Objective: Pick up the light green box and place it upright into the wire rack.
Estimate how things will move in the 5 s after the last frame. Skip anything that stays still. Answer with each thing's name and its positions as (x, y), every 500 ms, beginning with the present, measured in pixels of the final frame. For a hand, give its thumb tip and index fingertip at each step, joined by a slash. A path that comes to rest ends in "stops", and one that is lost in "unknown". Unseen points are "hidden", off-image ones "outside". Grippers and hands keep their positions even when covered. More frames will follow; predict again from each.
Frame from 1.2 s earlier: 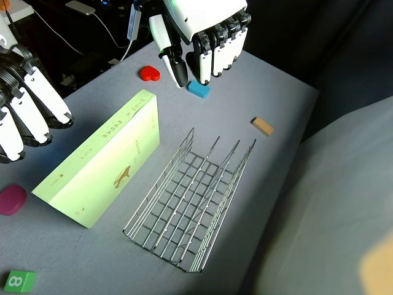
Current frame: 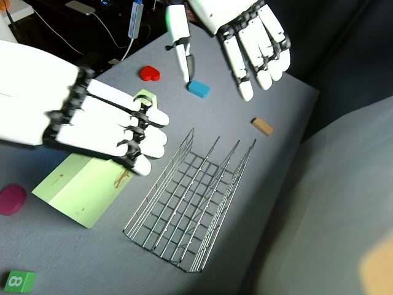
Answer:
light green box: (102, 158) (102, 158) (102, 158) (102, 158) (101, 157) (96, 150) (118, 149) (139, 147) (153, 150) (164, 156) (173, 166)
left robot hand: (86, 114)/(166, 120) (92, 117)/(166, 132) (97, 120)/(164, 136) (101, 122)/(164, 141) (107, 123)/(143, 145) (104, 119)/(130, 135) (127, 110)/(160, 131) (149, 100)/(189, 127) (163, 103)/(203, 128) (174, 113)/(211, 134) (181, 126)/(213, 142)
right robot hand: (189, 82)/(247, 98) (202, 71)/(261, 85) (205, 66)/(262, 79) (206, 65)/(261, 79) stops

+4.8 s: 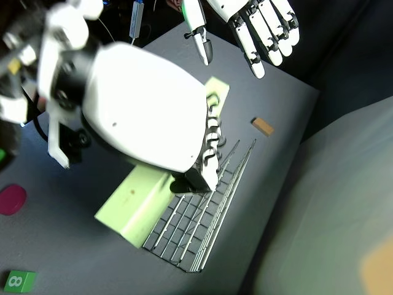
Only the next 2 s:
light green box: (170, 163) (177, 167) (180, 170) (179, 176) (178, 179)
left robot hand: (178, 123)/(212, 140) (183, 130)/(213, 144) (185, 136)/(211, 149) (184, 142)/(209, 154) (178, 146)/(215, 165)

